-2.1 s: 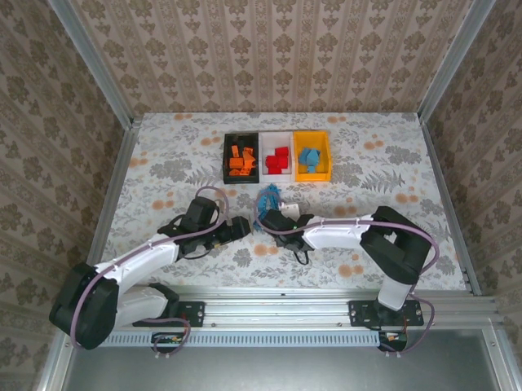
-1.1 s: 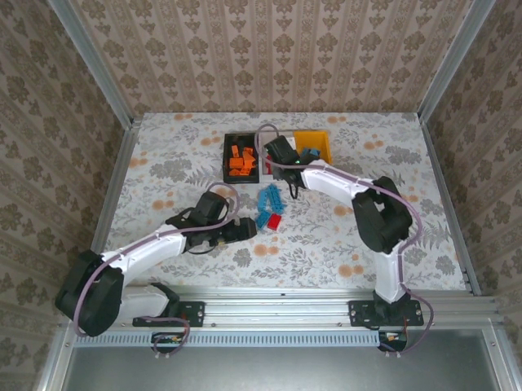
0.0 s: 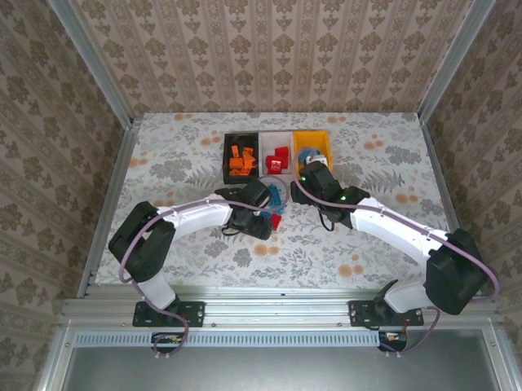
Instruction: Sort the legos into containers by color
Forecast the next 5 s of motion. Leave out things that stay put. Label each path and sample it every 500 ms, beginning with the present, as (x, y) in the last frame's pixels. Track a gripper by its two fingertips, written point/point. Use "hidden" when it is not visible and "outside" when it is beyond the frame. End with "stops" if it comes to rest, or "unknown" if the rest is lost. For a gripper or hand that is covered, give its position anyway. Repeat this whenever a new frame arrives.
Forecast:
blue lego brick: (263, 218) hidden hidden hidden hidden (309, 169) stops
blue lego brick: hidden hidden hidden hidden hidden (263, 200) (263, 200) (263, 200) (263, 200) hidden (303, 144)
robot's left gripper: (246, 226)/(265, 233) (252, 223)/(264, 229) (252, 225)/(259, 228) (275, 189)/(283, 193) (307, 158)/(314, 160) (302, 155)/(320, 161) (264, 175)/(283, 180) (252, 197)/(266, 199) (256, 203)/(265, 204) (265, 187)/(270, 188) (309, 160)/(314, 161)
robot's right gripper: (298, 185)/(316, 184) (305, 190)/(324, 189) (311, 194)/(330, 194) (345, 204)/(369, 210) (351, 211)/(380, 221) (346, 216)/(374, 225) (333, 219)/(359, 225) (320, 219)/(345, 222) (320, 218)/(346, 222) (328, 213)/(353, 217) (337, 214)/(363, 220)

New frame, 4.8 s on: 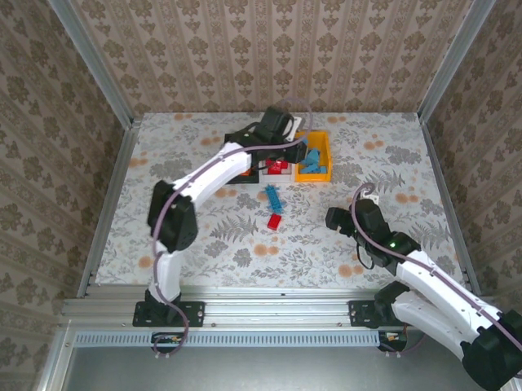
blue lego brick: (303, 144) hidden hidden hidden (310, 160) stops
long blue lego piece: (274, 199) (274, 199) (274, 199) (275, 200) (275, 200) (290, 175) (305, 151) stops
robot's left gripper: (298, 152)/(303, 153) (307, 159)/(321, 162) (277, 166)/(299, 171) (203, 223)/(229, 217) (194, 224)/(218, 216) (201, 231)/(223, 222) (204, 233)/(226, 223) (203, 233)/(225, 222) (202, 235)/(223, 223) (201, 236)/(222, 225) (200, 231)/(222, 220)
robot's right gripper: (333, 212)/(360, 218) (338, 216)/(364, 223) (325, 221)/(350, 225) (260, 197)/(284, 191) (268, 199)/(276, 197) (298, 152)/(307, 151) (300, 138)/(316, 137) (280, 175)/(301, 174) (264, 219)/(286, 220) (271, 219)/(280, 220) (270, 185)/(279, 185)

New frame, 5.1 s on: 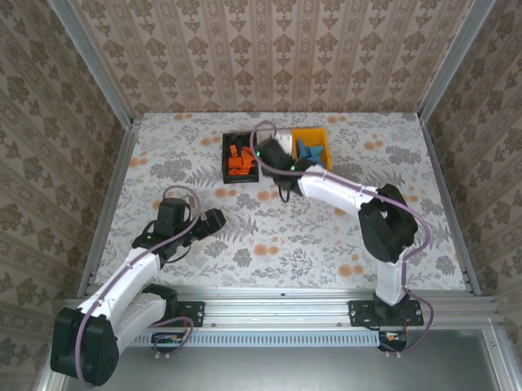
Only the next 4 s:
robot's left gripper: (200, 230)/(221, 218) (199, 228)/(221, 216) (199, 227)/(221, 216) (183, 180)/(210, 174) (154, 197)/(184, 195) (155, 188)/(183, 187) stops
robot's right gripper: (272, 162)/(281, 162) (269, 140)/(278, 140) (271, 143)/(281, 143) (281, 156)/(314, 148) (339, 188)/(373, 181) (349, 194)/(379, 190) (350, 176)/(378, 176) stops

